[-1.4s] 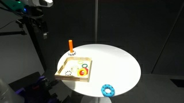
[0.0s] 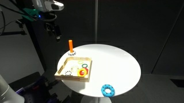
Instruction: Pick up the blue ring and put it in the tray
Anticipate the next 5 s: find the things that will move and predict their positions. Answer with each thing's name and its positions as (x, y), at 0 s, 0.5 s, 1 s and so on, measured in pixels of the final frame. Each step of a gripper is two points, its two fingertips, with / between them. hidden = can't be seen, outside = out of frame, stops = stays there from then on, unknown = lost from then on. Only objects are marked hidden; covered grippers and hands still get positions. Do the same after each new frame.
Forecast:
gripper: (58, 43)/(51, 38) (72, 52)/(65, 47) (83, 63)/(76, 57) (86, 66)/(79, 60) (87, 67)/(81, 60) (95, 72)/(90, 65) (101, 78)/(95, 70) (107, 84)/(100, 75) (109, 90)/(103, 81) (109, 91)/(103, 81) (107, 90)/(102, 82)

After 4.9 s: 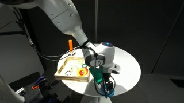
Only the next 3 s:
blue ring: (108, 90) (108, 90) (107, 83) (101, 71) (91, 62) (83, 62) (80, 65)
gripper: (107, 91)/(102, 81) (107, 89)/(104, 85) (106, 82)/(104, 80) (100, 69)/(98, 67) (90, 61)/(89, 59) (81, 61)/(79, 59) (79, 65)/(74, 60)

